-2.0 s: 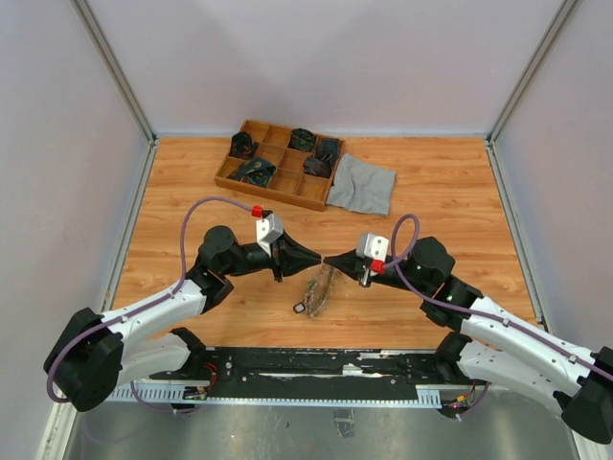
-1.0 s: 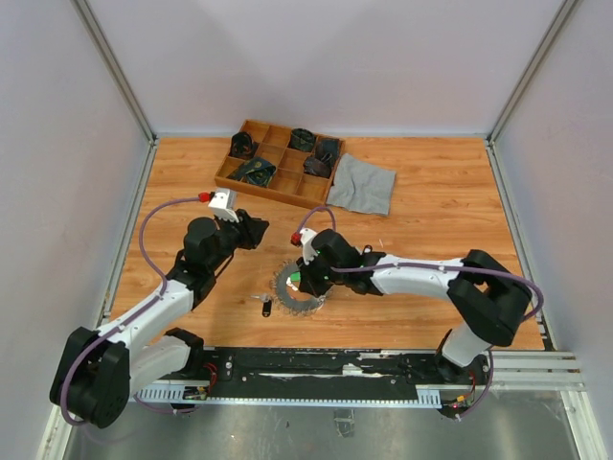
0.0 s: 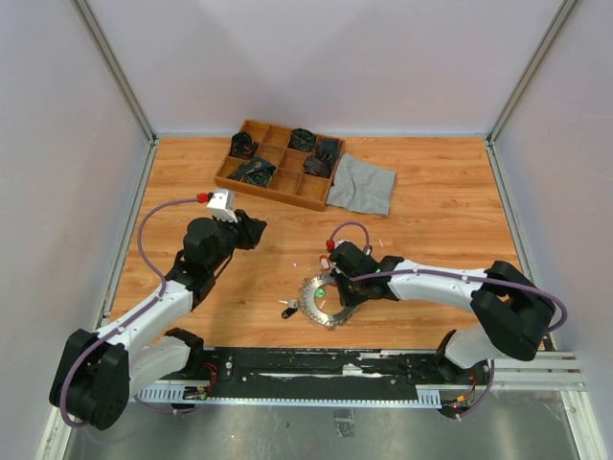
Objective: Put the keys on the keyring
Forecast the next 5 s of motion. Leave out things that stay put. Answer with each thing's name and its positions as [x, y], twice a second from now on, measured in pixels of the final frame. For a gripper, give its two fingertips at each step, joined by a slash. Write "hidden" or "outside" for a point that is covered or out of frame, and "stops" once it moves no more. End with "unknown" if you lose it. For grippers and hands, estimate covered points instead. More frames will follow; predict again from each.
large metal keyring disc: [329, 300] [363, 294] [361, 294] [351, 296] [343, 298] [344, 299] [345, 299] [346, 301] [341, 300] [330, 297] [330, 306]
key with green tag: [320, 293] [329, 298] [329, 298] [322, 302] [316, 307] [316, 307] [316, 307] [318, 307] [318, 306] [317, 306] [331, 325]
key with black fob: [288, 310] [335, 323] [335, 323] [331, 327] [326, 332] [326, 332] [326, 332] [326, 332] hidden hidden hidden
key with red and white tag: [325, 263] [338, 264] [338, 263] [332, 261] [328, 260] hidden hidden hidden hidden [317, 282] [321, 293]
key with red head: hidden [355, 282] [348, 287] hidden [330, 285] hidden hidden hidden hidden hidden hidden
robot's left gripper: [258, 220]/[265, 221] [258, 222]/[265, 223] [257, 223]/[264, 223] [257, 223]/[265, 224] [257, 224]/[264, 224] [256, 225]/[264, 226] [256, 225]/[263, 226] [256, 225]/[263, 226] [257, 226]/[264, 227] [275, 232]/[279, 234] [289, 241]/[292, 244]
robot's right gripper: [343, 302]/[343, 301] [368, 282]/[371, 282] [348, 283]/[350, 283] [334, 303]/[335, 301] [334, 283]/[339, 276] [312, 290]/[316, 282] [310, 298]/[312, 294] [315, 293]/[316, 293] [320, 289]/[320, 288] [323, 286]/[323, 286] [327, 297]/[327, 297]

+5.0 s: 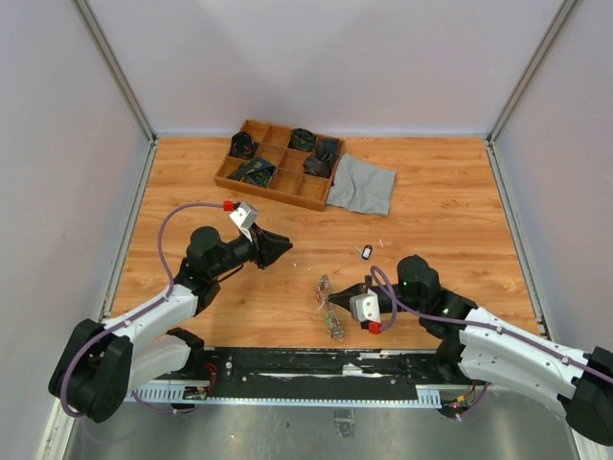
large metal keyring disc: [330, 307] [331, 308] [329, 306] [342, 309] [343, 309] [345, 308] [354, 305] [367, 300] stops
key with green tag: [332, 327] [334, 320] hidden hidden [316, 323] [319, 322] [329, 319] [342, 315] [345, 313] hidden hidden
key with red and white tag: [321, 294] [323, 296] [301, 297] [304, 301] [305, 301] [306, 301] [312, 302] [324, 303] stops
silver key with red tag: hidden hidden hidden hidden [331, 336] [334, 336] [344, 335] [358, 332] stops
key with red head: hidden hidden hidden [323, 289] [324, 291] [327, 291] [331, 289] [337, 286] [338, 286] [338, 286] hidden
robot's right gripper: [328, 298]/[328, 298] [335, 294]/[335, 293] [303, 312]/[303, 311] [316, 313]/[311, 298] [330, 312]/[333, 305] [355, 306]/[359, 303] [369, 290]/[374, 288] [349, 291]/[354, 287] [348, 302]/[357, 295] [342, 316]/[351, 308] [335, 325]/[343, 317]

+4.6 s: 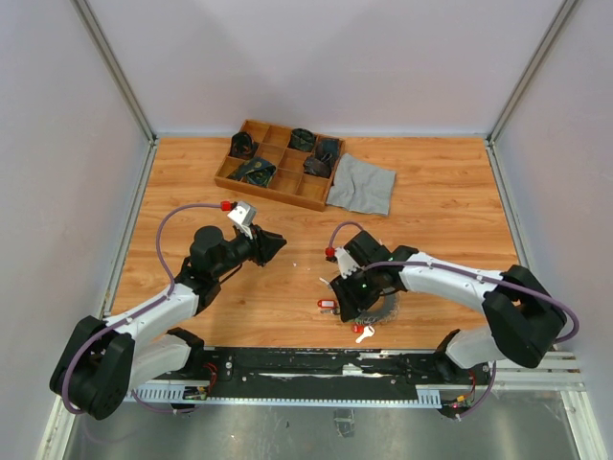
robot's right gripper: [343, 319]/[352, 312] [333, 322]/[341, 314] [348, 317]/[353, 311] [348, 308]/[351, 302] [345, 313]/[350, 302] [349, 327]/[355, 313] [329, 325]/[337, 310] [350, 325]/[347, 314] [350, 331]/[346, 324] [345, 322]/[342, 316] [347, 322]/[345, 318]

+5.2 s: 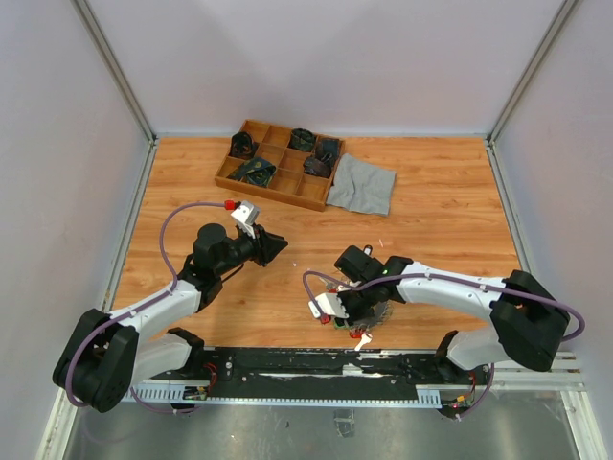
large metal keyring disc: [363, 305] [363, 305] [363, 305] [360, 304] [351, 303] [325, 289] [340, 282] [321, 270] [322, 265] [324, 261] [327, 261]
key with green tag: [341, 323] [341, 323] [341, 323] [338, 323] [331, 325] [314, 288] [326, 277] [316, 271] [317, 267] [317, 263] [316, 258]
key with red and white tag: hidden hidden hidden hidden [315, 301] [313, 268] hidden hidden hidden hidden hidden
silver key with red tag: [359, 337] [359, 337] [359, 337] [357, 338] [350, 338] [311, 318] [320, 304] [308, 304] [315, 300] stops
robot's left gripper: [284, 240]/[287, 242] [284, 240]/[287, 242] [284, 240]/[287, 242] [284, 240]/[287, 242] [283, 237]/[286, 239] [295, 211]/[300, 216] [307, 217]/[310, 226] [321, 234]/[323, 243] [323, 236]/[324, 247] [323, 237]/[325, 248] [325, 240]/[325, 241]
robot's right gripper: [346, 323]/[344, 319] [347, 327]/[345, 323] [347, 328]/[345, 323] [346, 327]/[346, 326] [332, 307]/[331, 307] [328, 272]/[328, 271] [337, 259]/[338, 258] [330, 249]/[330, 249] [329, 245]/[329, 245] [326, 239]/[326, 238] [325, 237]/[325, 237]

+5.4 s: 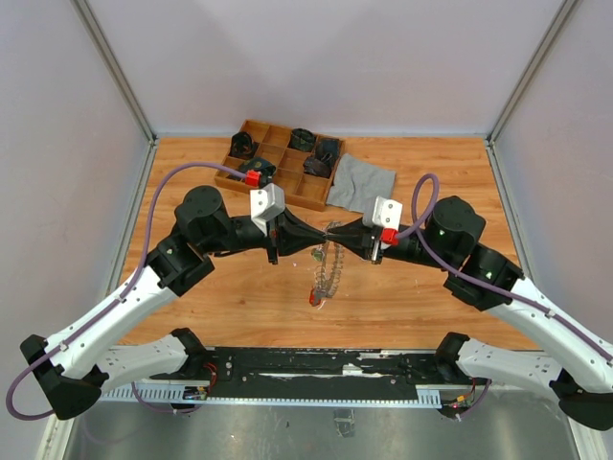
large metal keyring disc: [329, 262] [329, 257] [324, 251] [314, 249] [310, 254] [314, 250] [314, 247] [313, 246] [313, 233] [320, 233] [325, 236]
key with green tag: [316, 254] [317, 254] [314, 248] [308, 247] [305, 250] [308, 252] [309, 250] [308, 246] [309, 232] [316, 234] [319, 235]
silver key with red tag: [315, 298] [330, 289] [337, 278] [321, 280] [311, 286] [320, 282] [322, 280] [318, 279] [318, 264] [326, 262] [331, 266]
key with black and white tag: hidden hidden [366, 252] [366, 252] [366, 252] [366, 252] [365, 252] [366, 250] [375, 239] [356, 224] [340, 220]
robot's left gripper: [325, 238]/[325, 238] [323, 232]/[323, 232] [314, 227]/[314, 227] [311, 232]/[311, 232] [310, 232]/[310, 232] [312, 231]/[312, 231] [312, 231]/[312, 231] [312, 230]/[312, 230] [313, 214]/[313, 214] [321, 211]/[321, 211] [323, 214]/[323, 214]
robot's right gripper: [325, 236]/[326, 232] [355, 208]/[367, 194] [369, 216]/[388, 208] [363, 252]/[379, 245] [366, 255]/[376, 252] [364, 258]/[372, 256] [366, 259]/[368, 258] [365, 249]/[365, 249] [375, 231]/[375, 231] [356, 225]/[356, 224] [338, 219]/[338, 219]

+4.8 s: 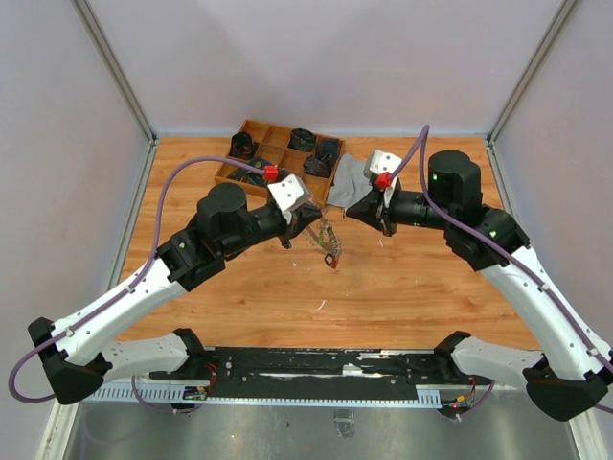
large metal keyring disc: [325, 233] [327, 241] [327, 238] [326, 234] [325, 239] [322, 237] [320, 235] [324, 245] [328, 258] stops
key with green tag: [321, 236] [317, 235] [319, 233] [320, 234] [319, 237] [315, 238] [314, 238] [316, 247] [320, 259] [317, 258] [315, 257]
silver key with red tag: [331, 261] [329, 274] [329, 273] [332, 268] [335, 270] [328, 270] [324, 271] [325, 284] [328, 300] [320, 302] [314, 302]
key with black and white tag: [345, 215] [333, 228] [330, 224] [330, 221] [329, 219] [327, 221] [328, 228] [331, 233] [334, 247] stops
robot's left gripper: [322, 213]/[322, 213] [323, 214]/[323, 214] [324, 215]/[324, 215] [323, 215]/[323, 215] [322, 214]/[322, 214] [322, 216]/[322, 216] [321, 215]/[321, 215] [324, 222]/[324, 222] [327, 233]/[327, 233] stops
robot's right gripper: [346, 213]/[346, 212] [334, 224]/[334, 223] [331, 219]/[331, 219] [333, 214]/[333, 214] [332, 212]/[332, 212] [329, 213]/[330, 212] [332, 221]/[337, 211] [343, 225]/[348, 207] [339, 235]/[340, 216] [333, 238]/[332, 223] [333, 241]/[332, 229]

